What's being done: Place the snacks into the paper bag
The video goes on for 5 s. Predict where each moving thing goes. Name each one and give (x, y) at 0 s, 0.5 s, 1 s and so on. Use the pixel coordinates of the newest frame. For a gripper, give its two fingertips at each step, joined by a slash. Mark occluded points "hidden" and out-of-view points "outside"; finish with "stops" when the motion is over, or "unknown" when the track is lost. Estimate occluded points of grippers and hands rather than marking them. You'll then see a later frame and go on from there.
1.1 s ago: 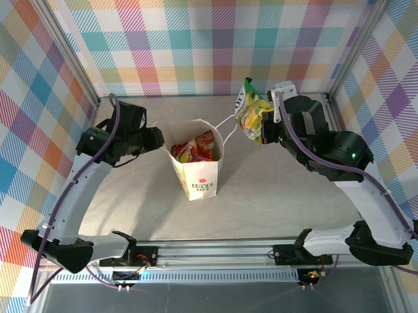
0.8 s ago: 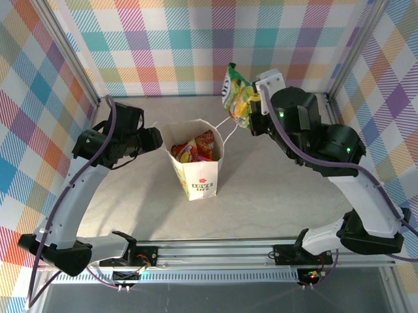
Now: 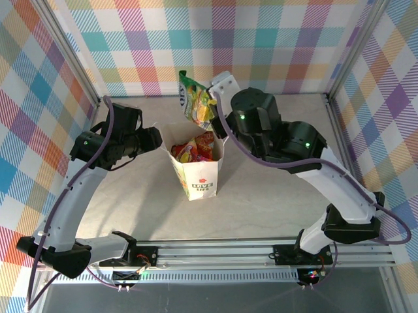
green and yellow snack bag: (198, 102) (193, 115) (193, 125) (190, 131) (188, 136) (187, 139) (186, 141) (185, 143) (186, 146) (187, 148) (187, 150)
robot's right gripper: (215, 100)/(216, 100) (209, 108)/(210, 108) (206, 120)/(206, 119) (203, 125)/(204, 125) (200, 128)/(200, 128) (198, 130)/(199, 130) (197, 131)/(197, 131) (195, 134)/(195, 134) (197, 143)/(197, 143) (204, 146)/(204, 146) (203, 149)/(205, 148)

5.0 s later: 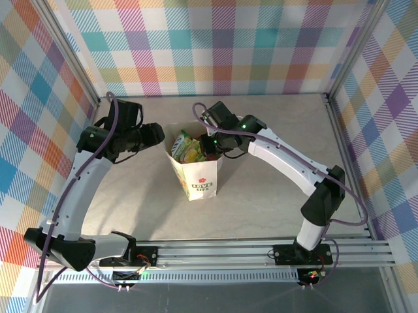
robot's left gripper: (147, 139)/(159, 135) (148, 140)/(160, 135) (153, 140)/(168, 136) (152, 127)/(171, 123) (140, 110)/(167, 106) (114, 128)/(137, 116) (115, 146)/(137, 136) (120, 155)/(141, 149) (125, 158)/(145, 152) (131, 155)/(151, 152) (132, 156)/(153, 153)
robot's right gripper: (203, 149)/(205, 148) (201, 150)/(211, 147) (204, 140)/(220, 136) (244, 135)/(266, 129) (288, 124)/(316, 125) (297, 125)/(316, 134) (293, 133)/(312, 142) (293, 143)/(311, 151) (289, 148)/(308, 154) (272, 153)/(292, 152) (273, 152)/(294, 151)

